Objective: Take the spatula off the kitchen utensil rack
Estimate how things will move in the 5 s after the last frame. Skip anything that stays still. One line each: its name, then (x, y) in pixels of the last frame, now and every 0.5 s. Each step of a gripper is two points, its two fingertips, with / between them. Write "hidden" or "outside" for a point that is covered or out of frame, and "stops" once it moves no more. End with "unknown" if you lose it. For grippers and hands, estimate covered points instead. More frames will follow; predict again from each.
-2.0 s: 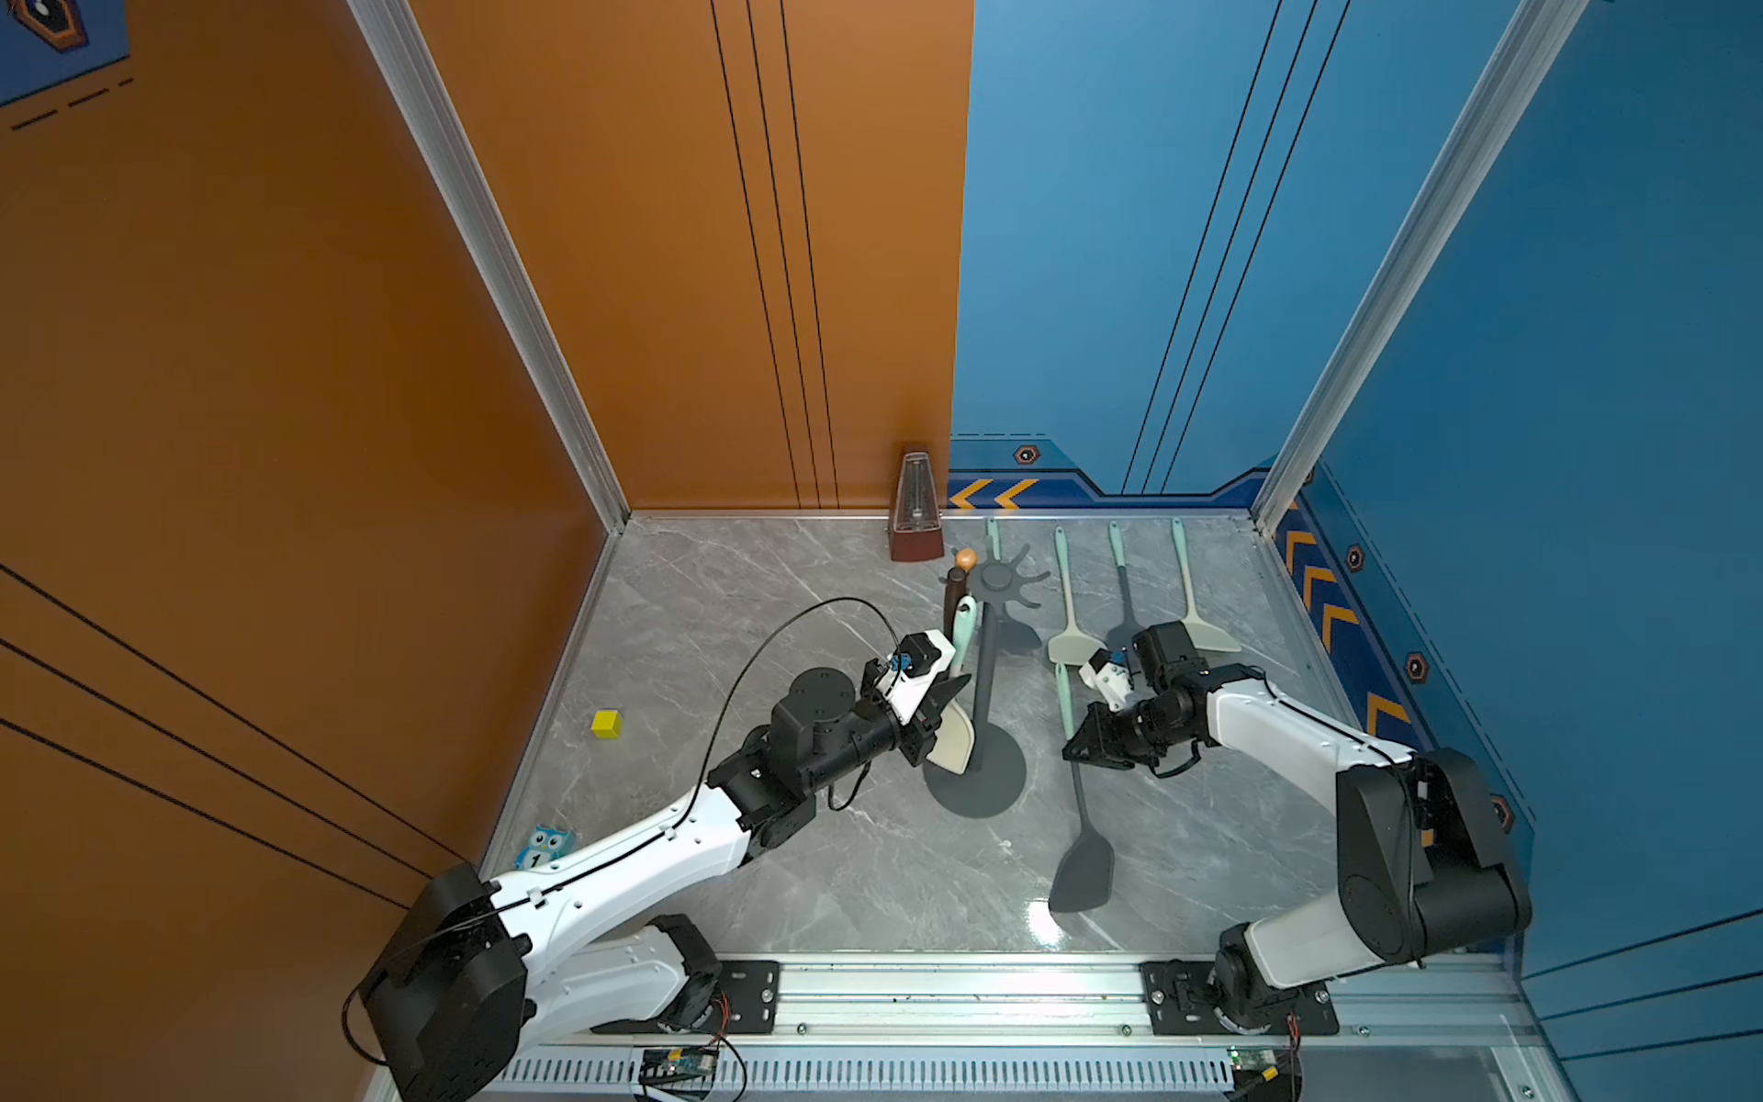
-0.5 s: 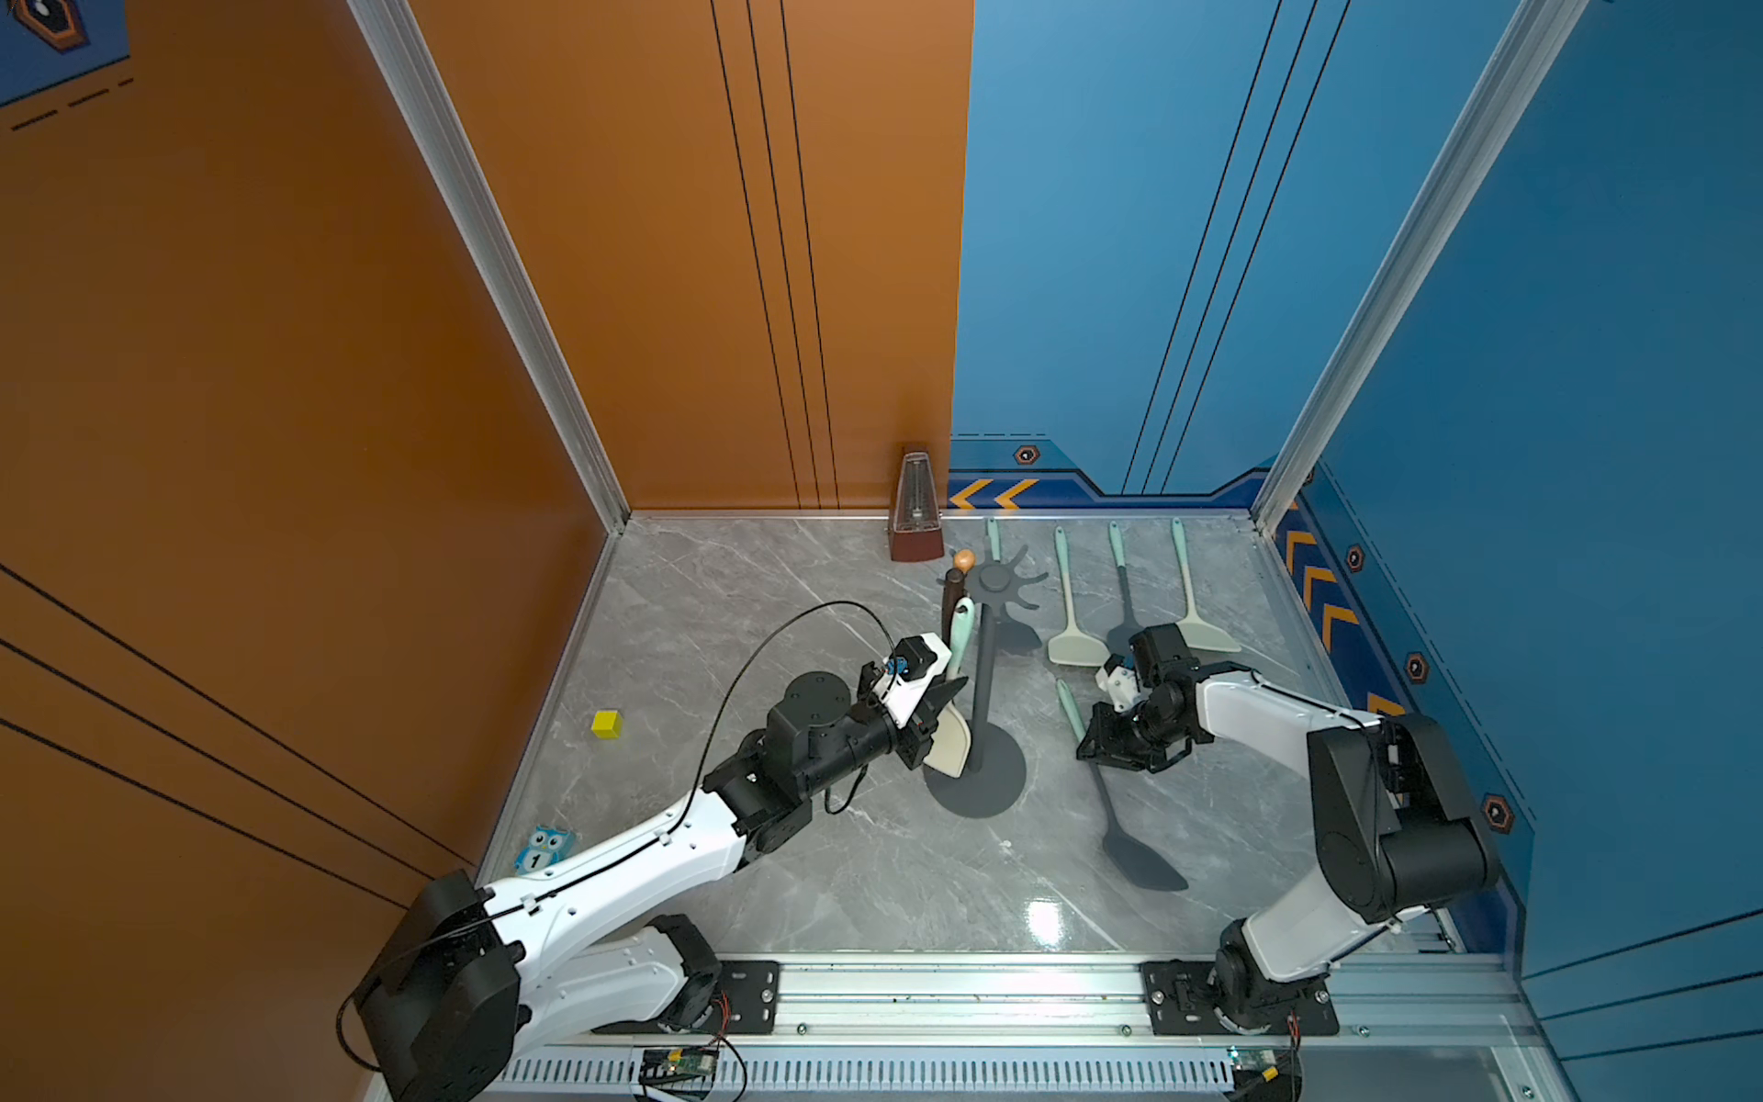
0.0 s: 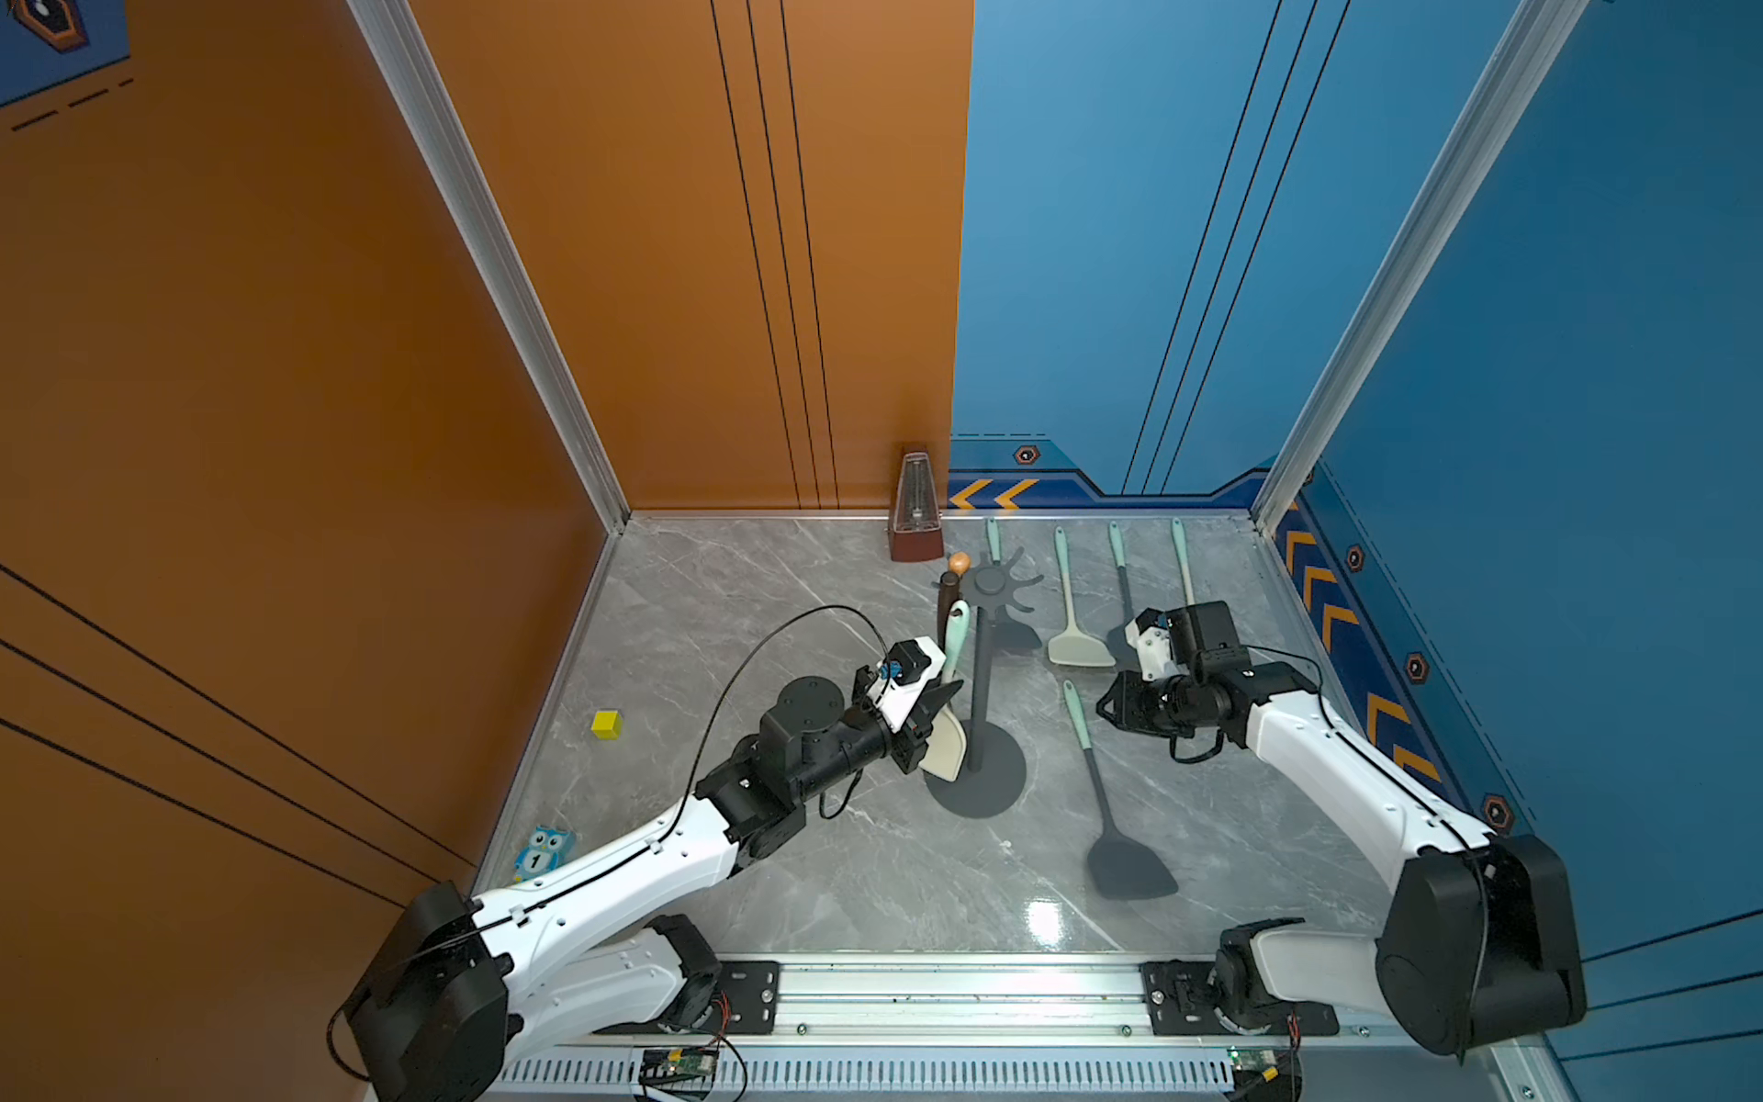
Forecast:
cream spatula with mint handle: (945, 705) (934, 714) (934, 714) (934, 716) (937, 716) (941, 714) (940, 716) (927, 731) (909, 743) (900, 748) (890, 742)
robot's left gripper: (955, 676)/(961, 682) (944, 683)/(950, 689) (942, 684)/(948, 691) (945, 687)/(950, 694) (947, 686)/(953, 692) (955, 684)/(960, 691) (955, 685)/(960, 691) (942, 698)/(948, 704) (926, 704)/(932, 711) stops
robot's right gripper: (1098, 708)/(1114, 711) (1102, 681)/(1118, 683) (1073, 651)/(1091, 649) (1022, 662)/(1047, 639) (984, 654)/(1008, 627) (964, 656)/(987, 627) (957, 653)/(965, 643) (958, 656)/(966, 646) (974, 646)/(983, 637) (987, 634)/(997, 626) (986, 628)/(997, 621)

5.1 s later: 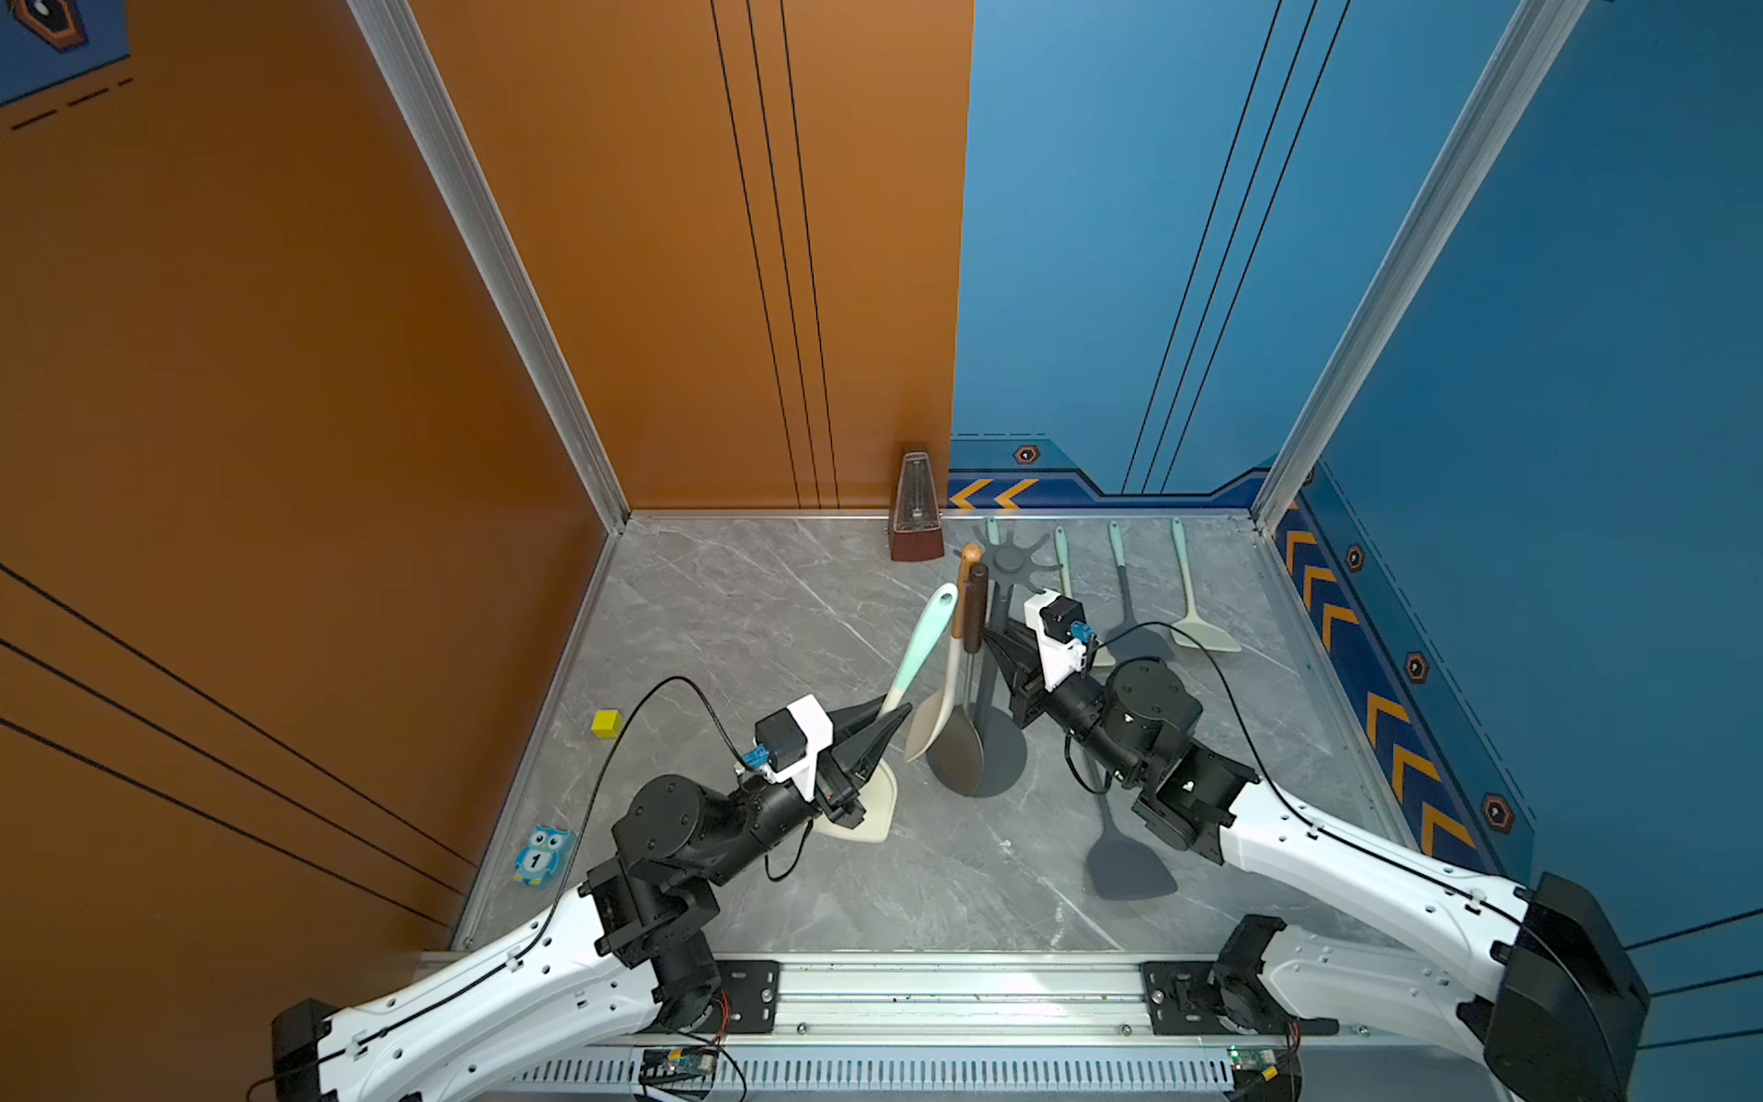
cream spatula with mint handle: (887, 741) (871, 703) (804, 664) (804, 628) (810, 617) (818, 603) (826, 598) (832, 592) (834, 599) (835, 612) (835, 621)
robot's left gripper: (907, 698)/(913, 706) (883, 660)/(890, 666) (809, 607)/(816, 608) (813, 575)/(818, 575) (819, 571)/(824, 570) (827, 562)/(831, 561) (834, 563)/(838, 561) (839, 559)/(843, 557) (841, 572)/(845, 570) (839, 585)/(843, 583) (839, 595)/(843, 593)

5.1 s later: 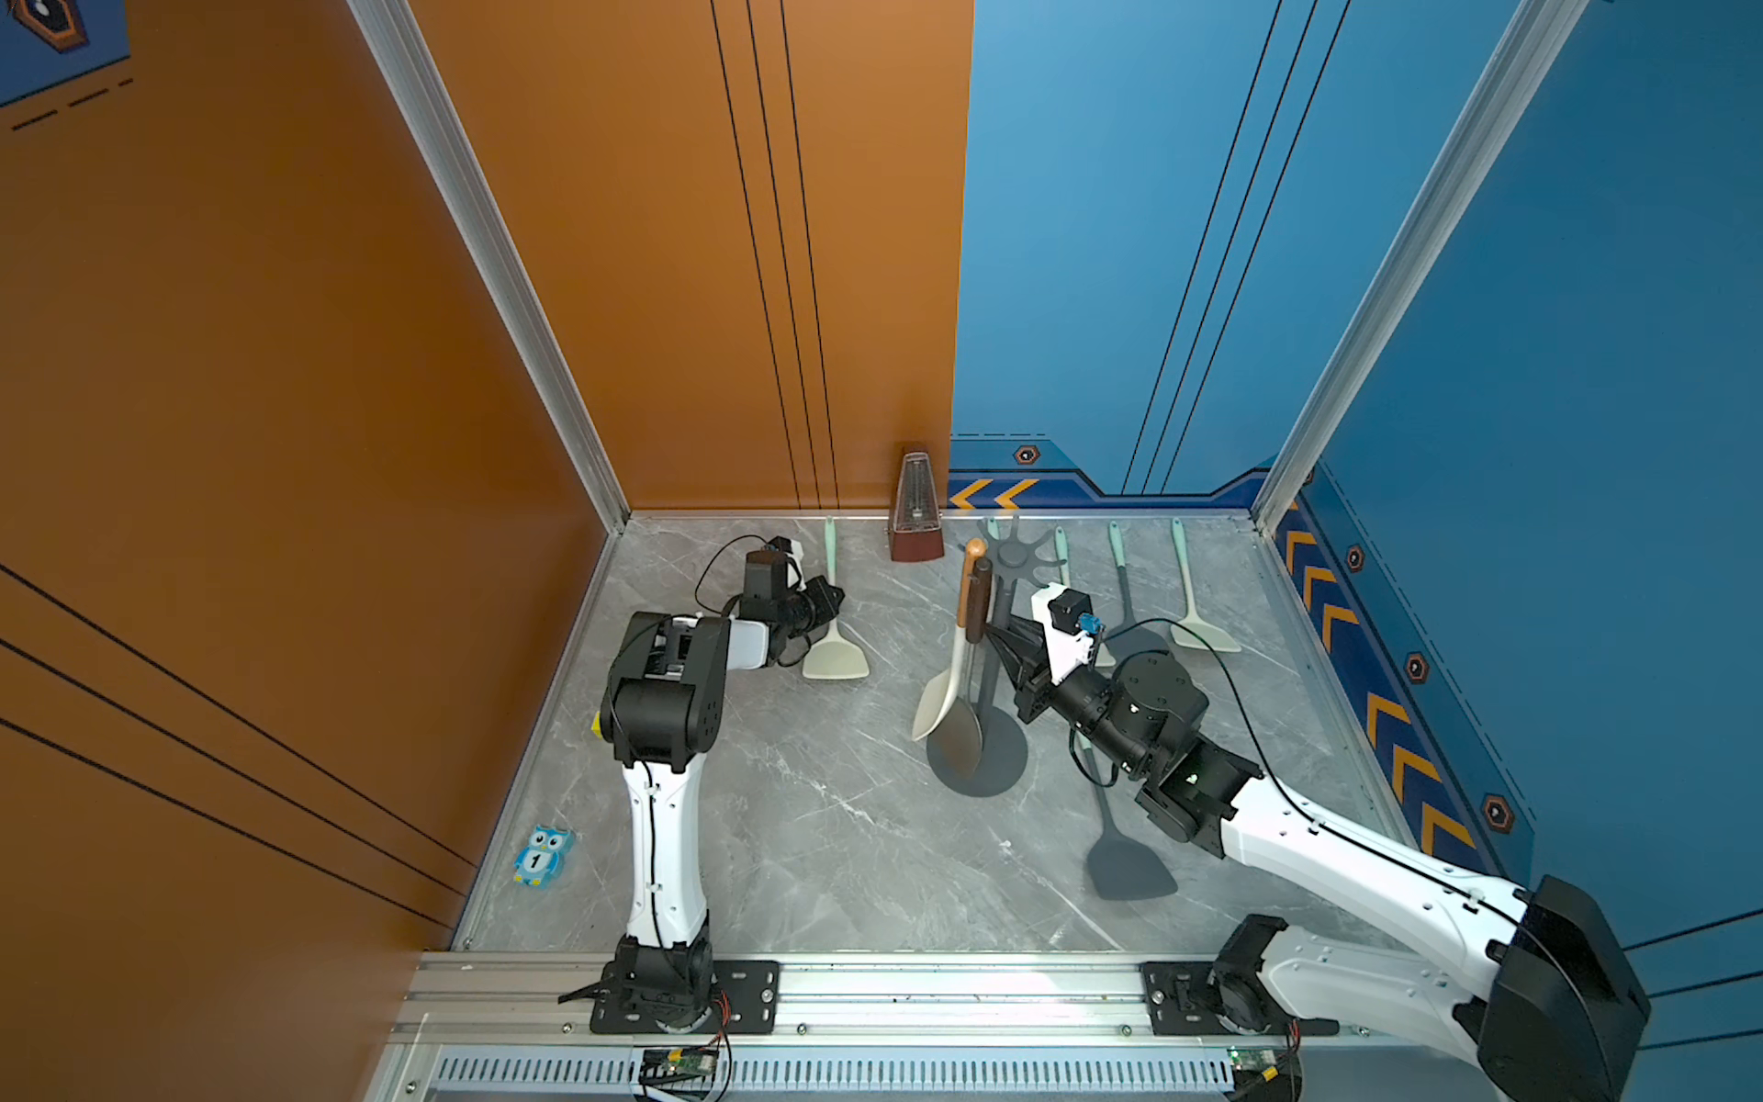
robot's left gripper: (839, 595)/(843, 593) (833, 600)/(845, 593) (821, 604)/(841, 594) (809, 571)/(833, 564) (836, 590)/(863, 593) (863, 629)/(896, 650) (906, 642)/(938, 675) (921, 628)/(951, 660) (942, 627)/(968, 658) (954, 634)/(976, 661) (963, 640)/(977, 657)

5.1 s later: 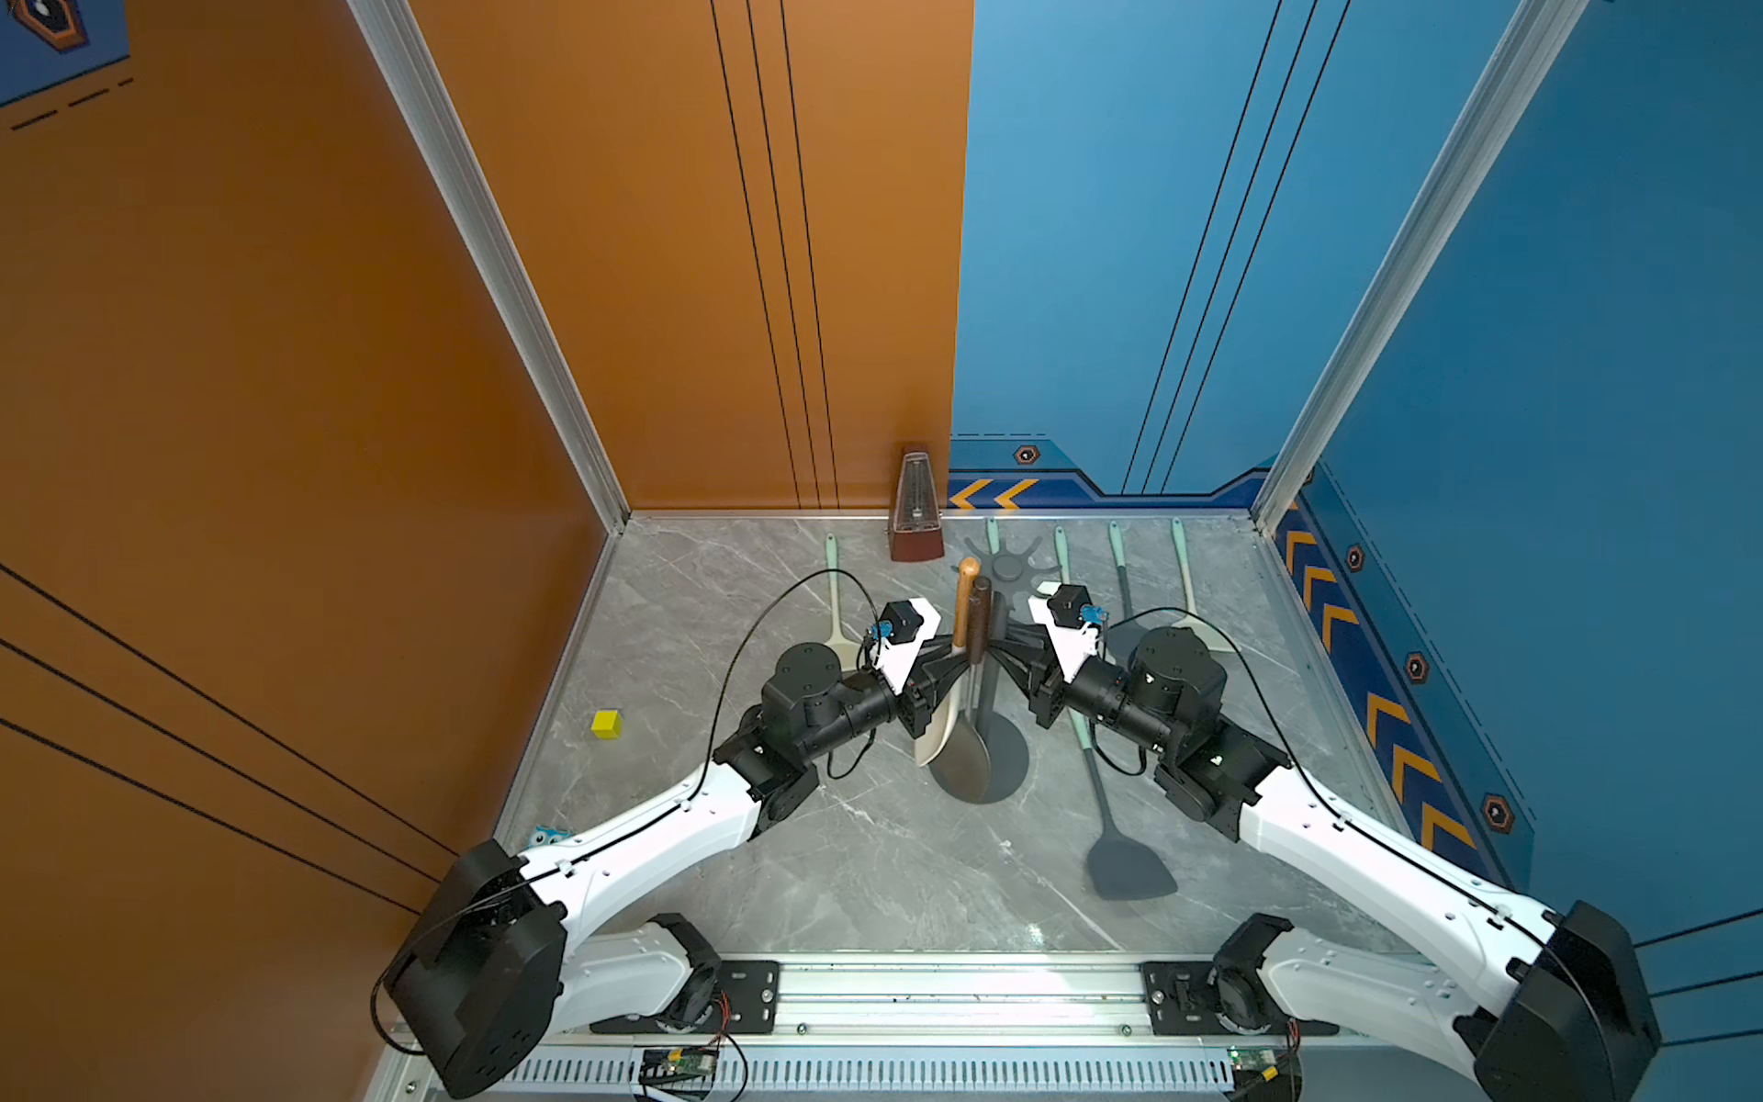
cream spatula with wooden handle: (950, 667) (944, 662) (925, 659) (901, 652) (876, 645) (850, 641) (826, 636) (783, 611) (770, 604) (758, 598) (752, 598)
robot's left gripper: (964, 641)/(976, 655) (960, 637)/(968, 646) (939, 631)/(948, 640) (916, 621)/(926, 629) (886, 612)/(897, 617) (856, 604)/(868, 608) (824, 601)/(836, 603) (774, 574)/(786, 573) (761, 556)/(773, 556) stops

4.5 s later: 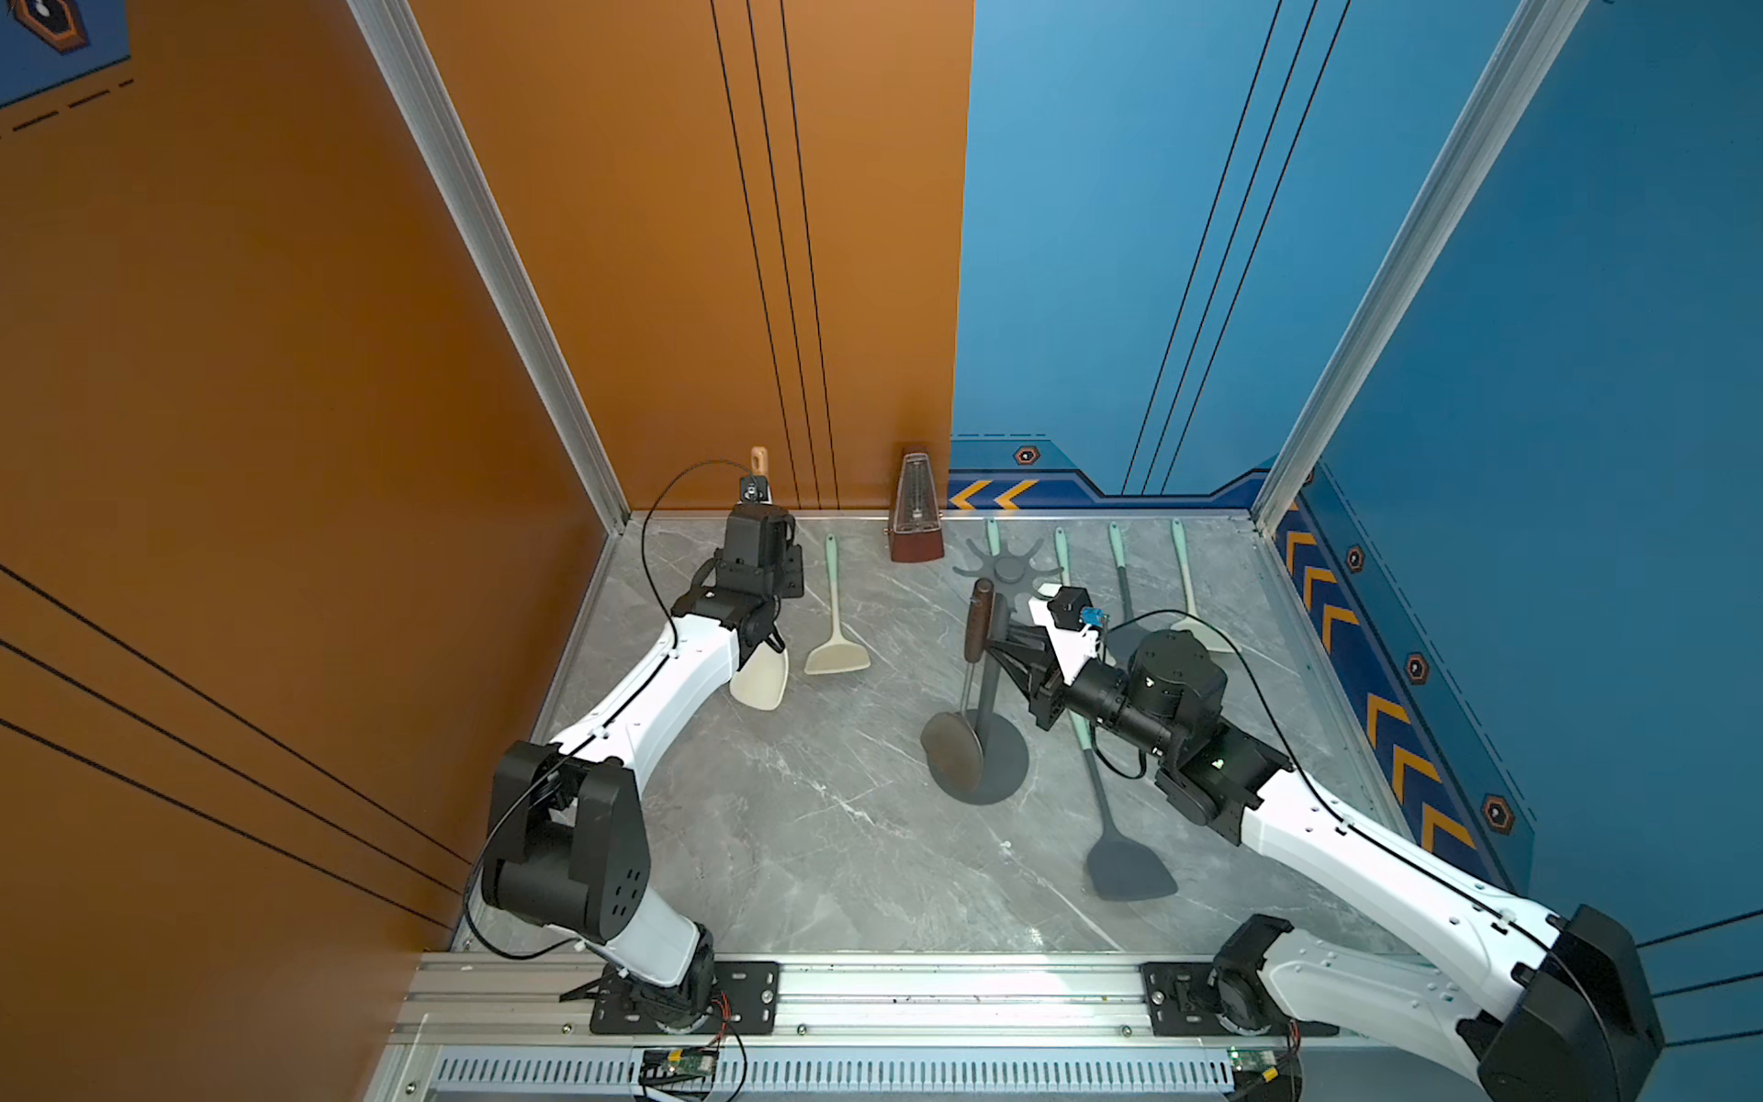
cream spatula with wooden handle: (758, 598) (752, 598) (759, 592) (767, 591) (776, 595) (786, 601) (791, 606) (791, 613) stops
robot's left gripper: (760, 551)/(771, 550) (755, 554)/(766, 553) (765, 546)/(776, 546) (768, 555)/(778, 555) (774, 549)/(784, 549) (785, 554)/(795, 554) (787, 558)/(796, 559) (789, 568)/(797, 569) (789, 573)/(798, 574) (788, 584)/(804, 584) (793, 586)/(820, 588)

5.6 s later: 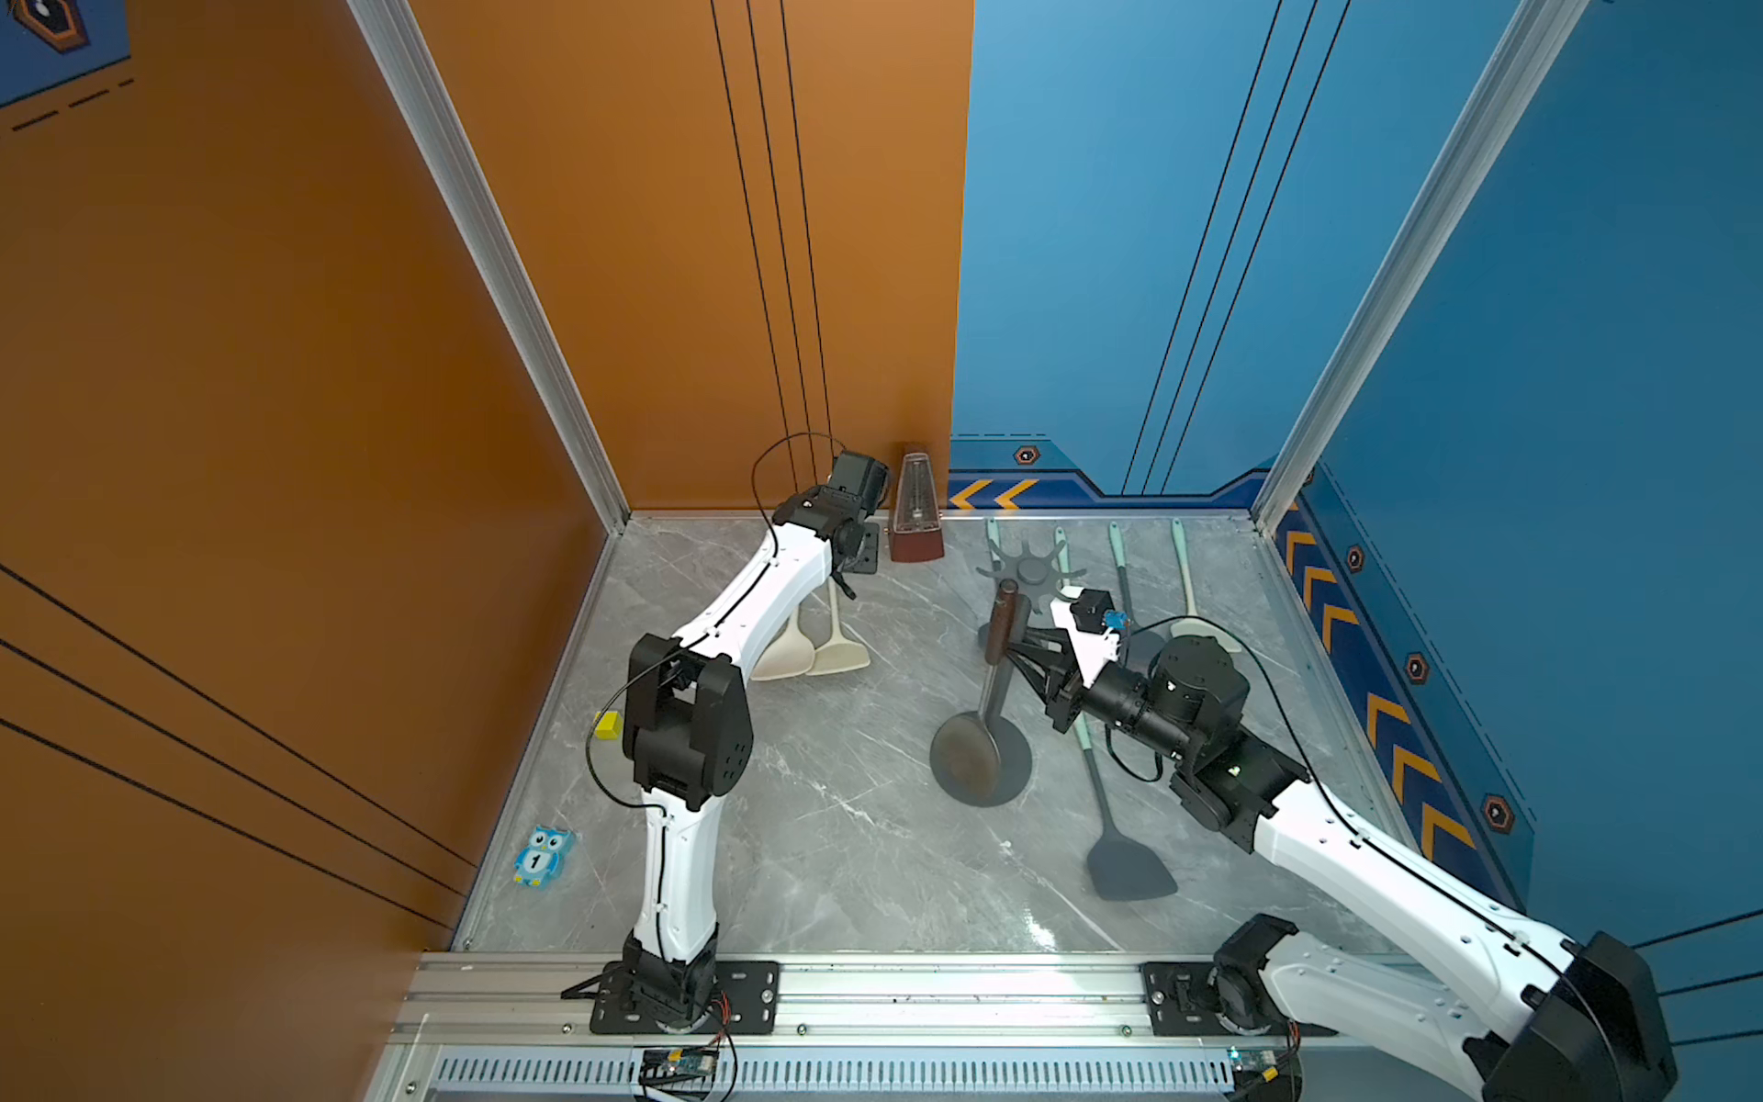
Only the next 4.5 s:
robot's left gripper: (818, 548)/(858, 551) (834, 584)/(877, 587) (887, 681)/(927, 702) (924, 687)/(961, 725) (962, 699)/(997, 744) (986, 705)/(1018, 750) (994, 682)/(1022, 713) (1003, 680)/(1016, 694) (1008, 685)/(1012, 688) (984, 688)/(988, 692)

